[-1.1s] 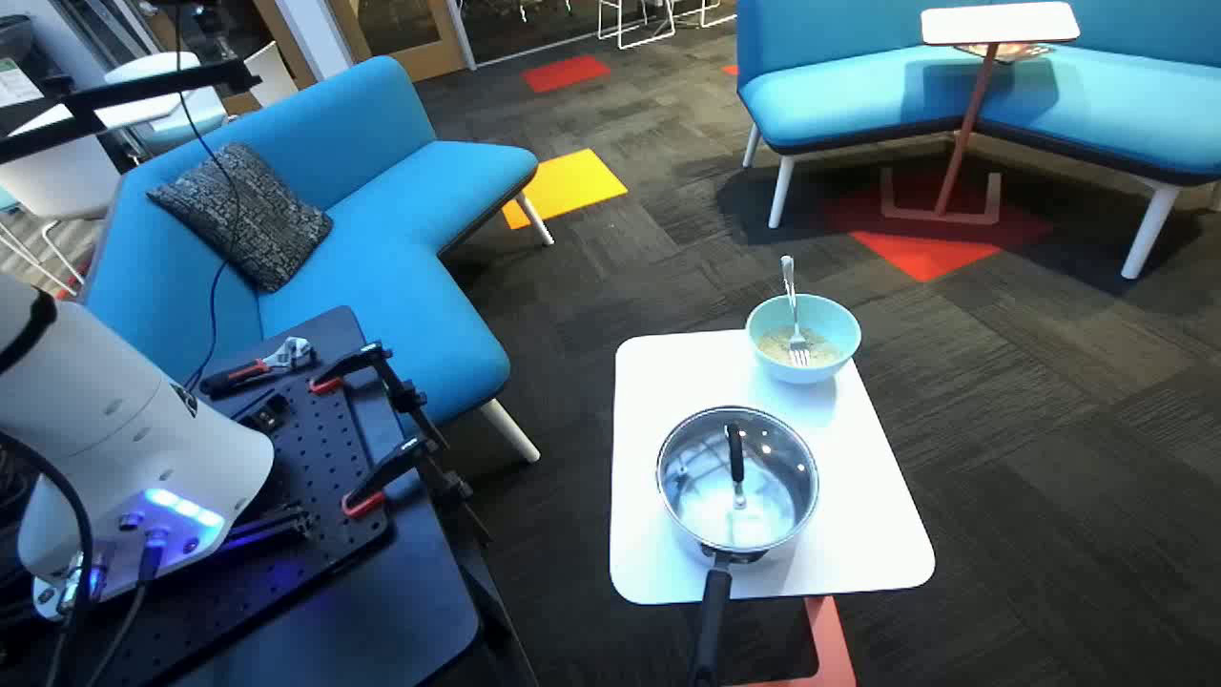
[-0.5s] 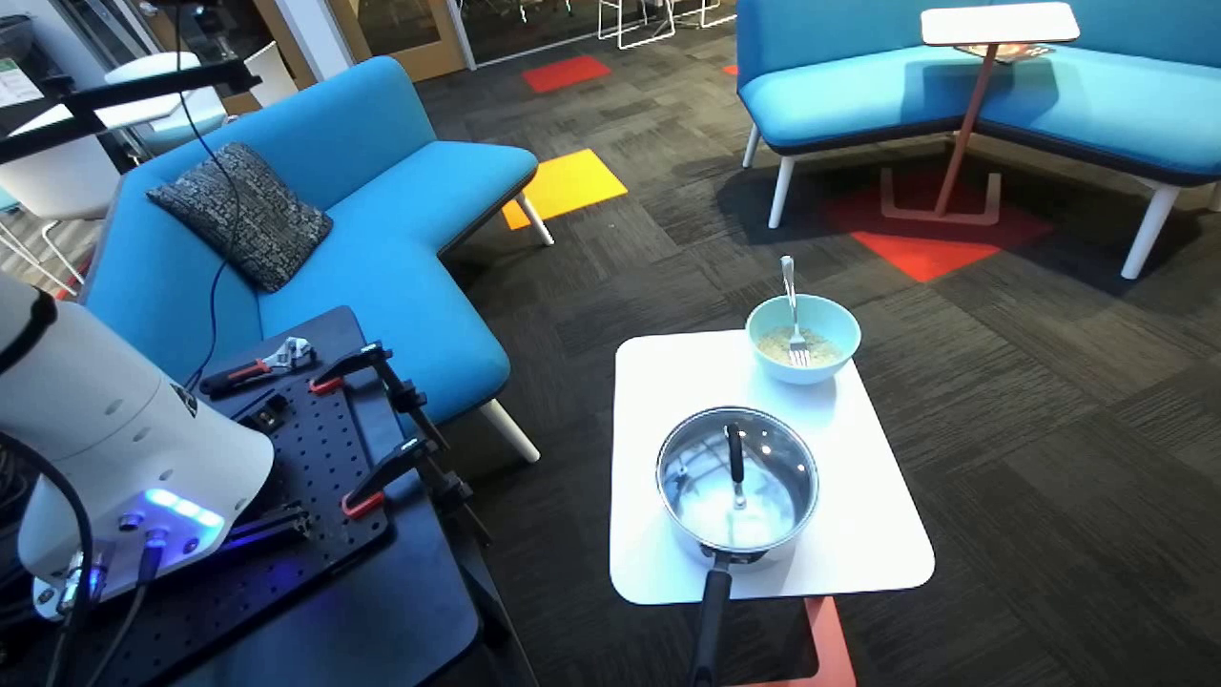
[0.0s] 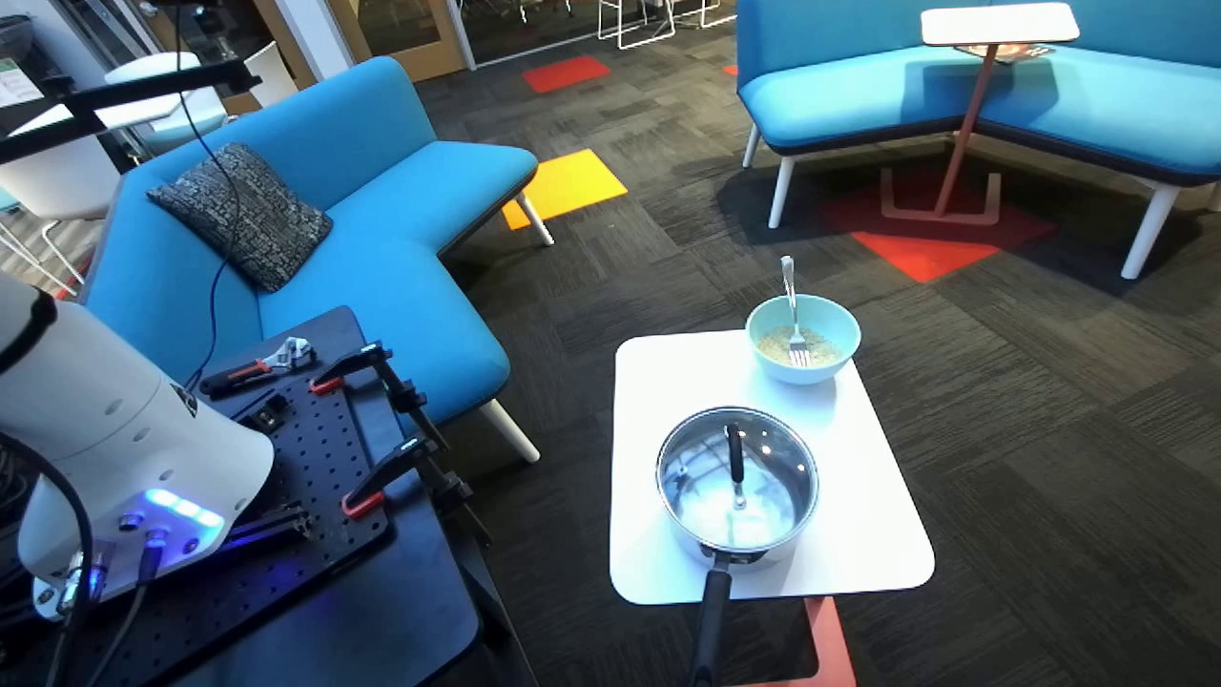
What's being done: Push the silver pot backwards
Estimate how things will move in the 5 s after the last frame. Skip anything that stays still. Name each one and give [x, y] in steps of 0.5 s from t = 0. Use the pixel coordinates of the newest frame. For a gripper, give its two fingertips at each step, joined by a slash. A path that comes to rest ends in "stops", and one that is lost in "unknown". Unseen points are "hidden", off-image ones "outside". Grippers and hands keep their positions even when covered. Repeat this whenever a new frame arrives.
gripper: outside/[167, 3] [245, 16]/[272, 6] [390, 192]/[433, 148] [396, 208]/[441, 162] [468, 315]/[526, 254] [558, 405]/[627, 355] [555, 434]/[628, 393] [548, 499]/[624, 486] [606, 516]/[632, 522] [627, 537]/[628, 537] [650, 533]/[651, 533]

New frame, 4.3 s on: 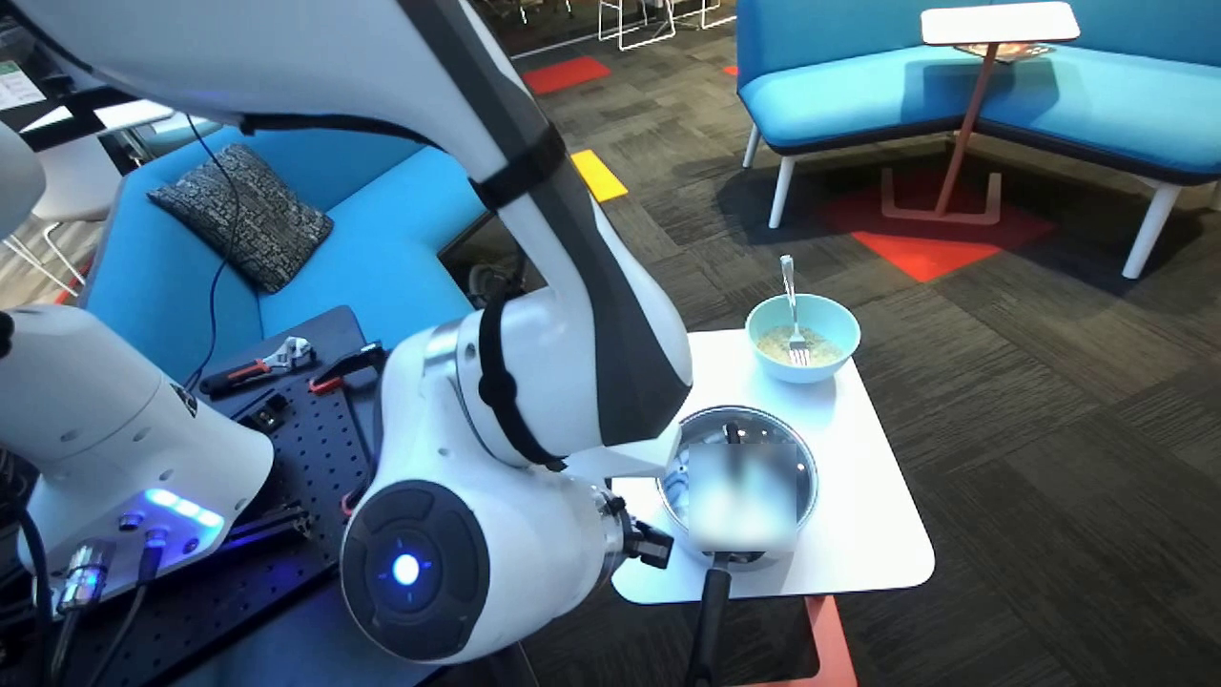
silver pot with lid: [735, 494] [739, 493] [743, 491] [749, 488] [762, 483] [778, 476] [796, 470] [813, 464] [830, 459] stops
gripper: [624, 528]/[626, 528] [638, 534]/[639, 535] [665, 532]/[665, 532] [678, 530]/[678, 530] [687, 514]/[687, 514] [701, 494]/[702, 495] [717, 484]/[718, 484] [733, 476]/[734, 476] [751, 469]/[751, 469] [759, 464]/[760, 464] [728, 492]/[729, 492]

